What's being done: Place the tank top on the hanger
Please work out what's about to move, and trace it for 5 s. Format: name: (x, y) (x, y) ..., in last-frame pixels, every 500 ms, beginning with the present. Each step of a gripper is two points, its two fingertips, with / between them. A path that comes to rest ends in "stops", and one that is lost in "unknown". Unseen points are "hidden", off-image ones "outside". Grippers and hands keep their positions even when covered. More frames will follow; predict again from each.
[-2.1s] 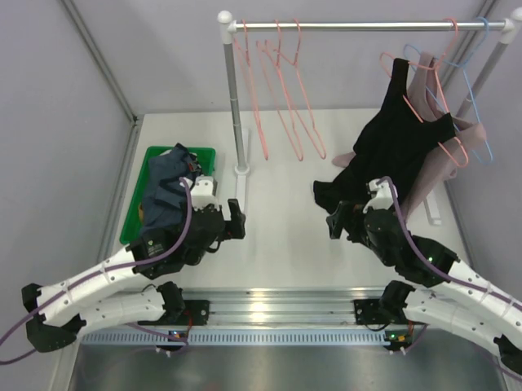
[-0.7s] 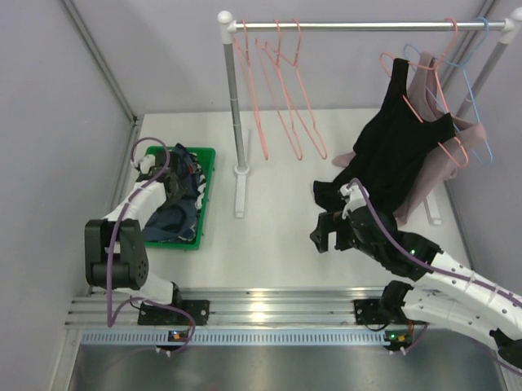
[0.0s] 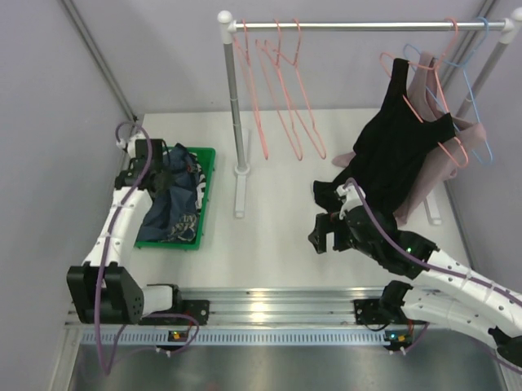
blue printed tank top: (170, 195) (169, 182) (186, 184) (201, 193) (201, 214) (203, 221) (201, 220) (201, 218) (204, 206) (231, 180) (263, 158)
robot's left gripper: (165, 182)/(165, 182) (171, 134)/(171, 134) (165, 90)/(165, 90) (210, 174)/(210, 174) (229, 247)/(229, 247) (212, 259)/(212, 259) (195, 259)/(195, 259) (193, 251)/(193, 251) (191, 209)/(191, 209) (187, 99)/(187, 99) (187, 48)/(187, 48)
robot's right gripper: (310, 237)/(337, 228) (307, 232)/(334, 223) (306, 228)/(334, 219) (299, 230)/(324, 223) (281, 240)/(302, 237) (258, 237)/(279, 234) (227, 239)/(249, 231) (239, 238)/(240, 238) (248, 222)/(249, 221) (297, 148)/(298, 148) (343, 86)/(343, 86)

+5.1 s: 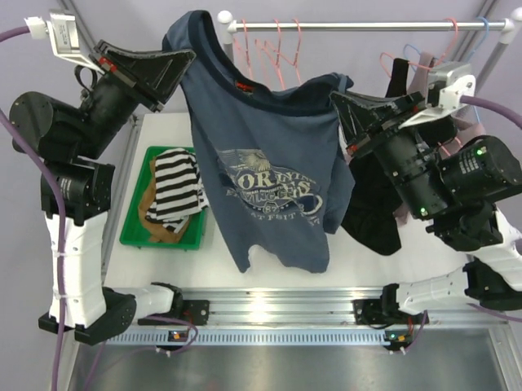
blue printed tank top: (268, 155) (266, 181) (263, 233) (261, 253) stops
robot's left gripper: (190, 49)/(190, 49) (217, 100)/(217, 100) (226, 195)/(226, 195) (242, 245)/(243, 245) (224, 236)/(236, 232) (212, 220)/(227, 217) (212, 211)/(227, 208) stops
robot's right gripper: (338, 91)/(338, 90) (330, 135)/(331, 134) (310, 222)/(310, 222) (295, 258)/(298, 258) (287, 260)/(307, 256) (307, 240)/(333, 236) (328, 131)/(353, 129) (299, 101)/(319, 95) (293, 106)/(307, 101) (298, 104)/(305, 101) (305, 99)/(305, 98)

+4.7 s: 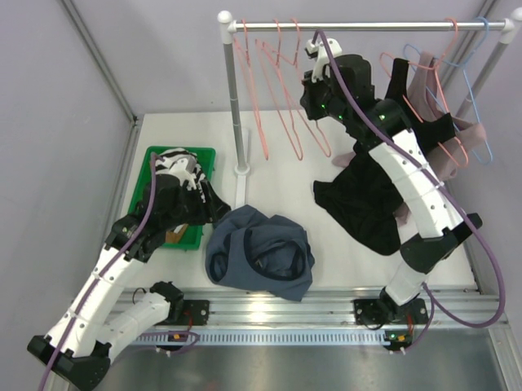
pink hanger: (299, 90) (303, 86) (311, 80) (336, 115) (340, 196) (340, 226) (342, 240) (336, 250) (318, 258) (303, 260) (286, 262)
robot's left gripper: (214, 210)/(229, 208) (214, 210)/(229, 208) (214, 210)/(230, 208) (218, 218)/(233, 216) (231, 230)/(247, 231) (239, 227)/(255, 230) (239, 230)/(251, 233) (243, 233)/(243, 233) (242, 231)/(242, 231) (243, 235)/(243, 235) (239, 241)/(239, 241)
robot's right gripper: (303, 101)/(304, 100) (307, 96)/(307, 96) (316, 89)/(316, 89) (341, 128)/(341, 128) (344, 211)/(345, 211) (346, 239)/(347, 238) (353, 251)/(353, 251) (349, 264)/(349, 264) (334, 271)/(334, 271) (320, 267)/(320, 267) (303, 270)/(303, 270)

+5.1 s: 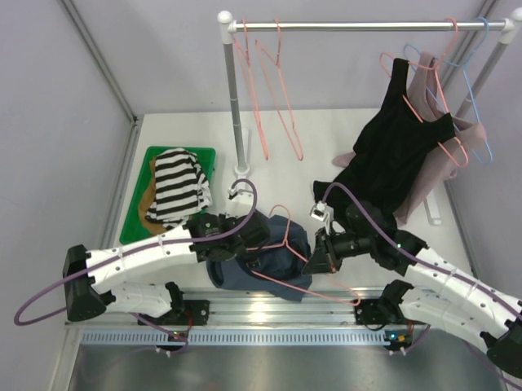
pink hanger: (284, 262) (292, 262) (293, 263) (276, 260) (257, 255) (248, 251) stops
robot's left gripper: (235, 240)/(235, 240) (225, 242)/(225, 242) (225, 244)/(225, 244) (231, 243)/(231, 243) (237, 241)/(237, 241) (231, 237)/(242, 239) (236, 231)/(252, 234) (244, 224)/(254, 225) (247, 224)/(247, 224) (246, 225)/(246, 225) (243, 225)/(243, 225)
robot's right gripper: (302, 271)/(302, 271) (314, 273)/(314, 272) (313, 274)/(313, 274) (292, 265)/(292, 264) (274, 262)/(274, 262) (266, 255)/(266, 255) (264, 255)/(264, 255) (264, 256)/(264, 255) (264, 255)/(264, 255) (270, 248)/(277, 241) (295, 241)/(300, 238)

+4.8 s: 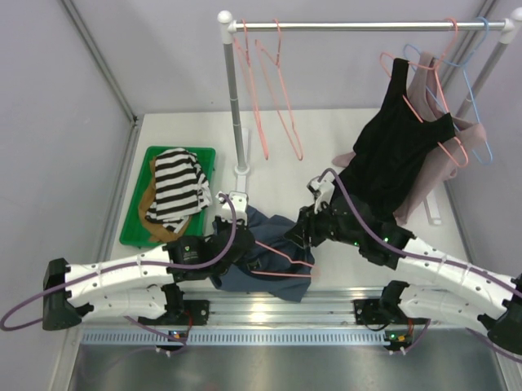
pink hanger: (246, 250) (245, 250) (244, 249) (239, 247) (235, 244) (241, 243) (247, 239) (253, 234) (253, 231) (258, 225) (265, 219)
robot's left gripper: (245, 225)/(245, 225) (243, 224)/(243, 224) (242, 224)/(242, 224) (234, 221)/(234, 221) (229, 221)/(229, 221) (232, 219)/(232, 219) (246, 211)/(246, 211) (249, 208)/(249, 208) (252, 203)/(252, 203) (252, 201)/(252, 201) (251, 196)/(267, 200)
robot's right gripper: (285, 234)/(293, 229) (297, 247)/(303, 244) (299, 250)/(302, 249) (312, 250)/(312, 250) (316, 251)/(316, 251) (308, 249)/(308, 249) (286, 229)/(286, 229) (285, 224)/(300, 214) (281, 242)/(292, 225) (284, 240)/(285, 239) (292, 237)/(292, 236)

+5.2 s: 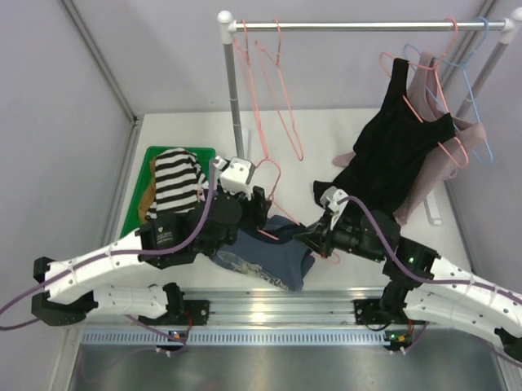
blue printed tank top: (259, 243) (265, 228) (293, 202) (366, 176) (388, 179) (365, 188) (350, 182) (353, 174) (356, 169) (355, 172) (353, 178)
pink hanger: (270, 214) (286, 196) (351, 164) (447, 133) (459, 138) (399, 138) (371, 117) (386, 101) (394, 92) (392, 96) (396, 99)
robot's left gripper: (252, 195)/(270, 201) (228, 177)/(245, 184) (223, 170)/(240, 176) (227, 169)/(244, 176) (234, 170)/(252, 177) (236, 171)/(253, 178) (235, 176)/(252, 183) (234, 177)/(251, 184) (232, 177)/(250, 184) (234, 180)/(252, 187) (234, 181)/(253, 189)
robot's right gripper: (295, 234)/(295, 233) (309, 223)/(310, 223) (365, 205)/(366, 205) (462, 180)/(463, 179) (479, 184)/(480, 183) (392, 175)/(392, 175) (374, 144)/(375, 144) (389, 123)/(390, 123) (394, 112)/(395, 112) (392, 118)/(392, 118) (391, 119)/(407, 121)

